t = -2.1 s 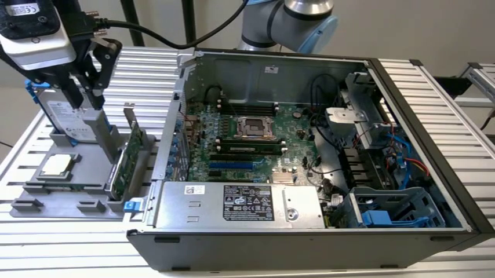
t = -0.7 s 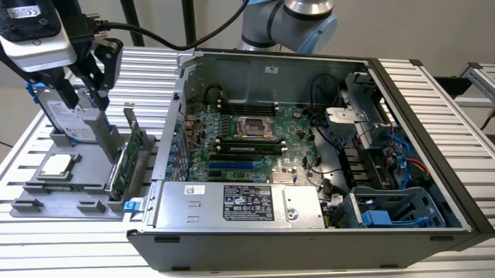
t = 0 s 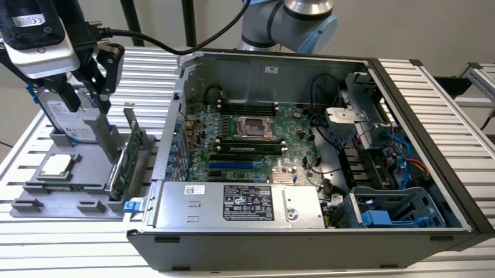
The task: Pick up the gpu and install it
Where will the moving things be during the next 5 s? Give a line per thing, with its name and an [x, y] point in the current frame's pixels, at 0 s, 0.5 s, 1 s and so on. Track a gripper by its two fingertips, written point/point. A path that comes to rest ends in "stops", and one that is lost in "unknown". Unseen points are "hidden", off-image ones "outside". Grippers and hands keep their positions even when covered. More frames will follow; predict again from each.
gripper: [122, 106]/[58, 102] [122, 108]/[60, 105] [123, 110]/[61, 107] [123, 110]/[61, 107] [124, 111]/[61, 108] [124, 113]/[63, 109] [125, 114]/[64, 111] [126, 116]/[65, 113] [126, 118]/[66, 115] stops

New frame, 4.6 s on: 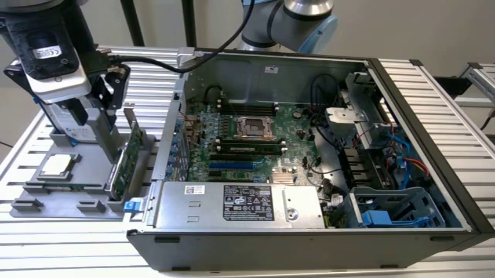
gripper: [127, 119]/[67, 117] [127, 121]/[68, 118] [128, 122]/[69, 119] [129, 124]/[70, 121] [129, 125]/[71, 123] [130, 127]/[72, 124] [130, 129]/[73, 126] [131, 130]/[74, 128] [132, 132]/[75, 129] stops

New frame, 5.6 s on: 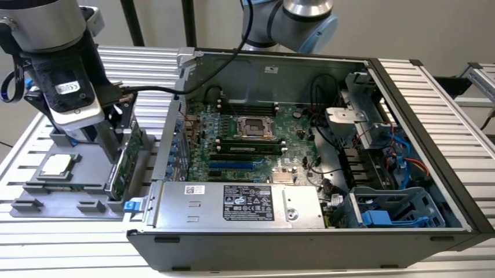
gripper: [134, 136]/[78, 134] [134, 138]/[79, 135] [135, 139]/[80, 137] [135, 141]/[81, 138] [136, 142]/[82, 140] [137, 144]/[83, 142] [137, 145]/[84, 143] [138, 147]/[85, 145] [138, 148]/[86, 146] stops

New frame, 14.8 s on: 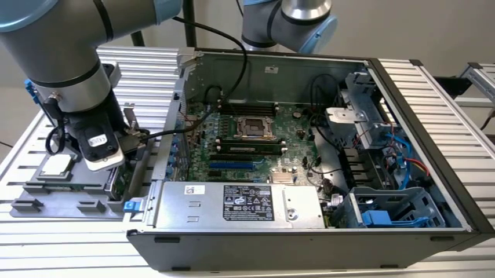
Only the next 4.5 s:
gripper: [145, 165]/[98, 164] [146, 166]/[98, 164] [146, 167]/[99, 165] [146, 167]/[99, 165] [146, 167]/[99, 165] [146, 167]/[98, 165] [146, 166]/[98, 164] [146, 166]/[98, 164] [124, 169]/[124, 169] [124, 168]/[124, 168]

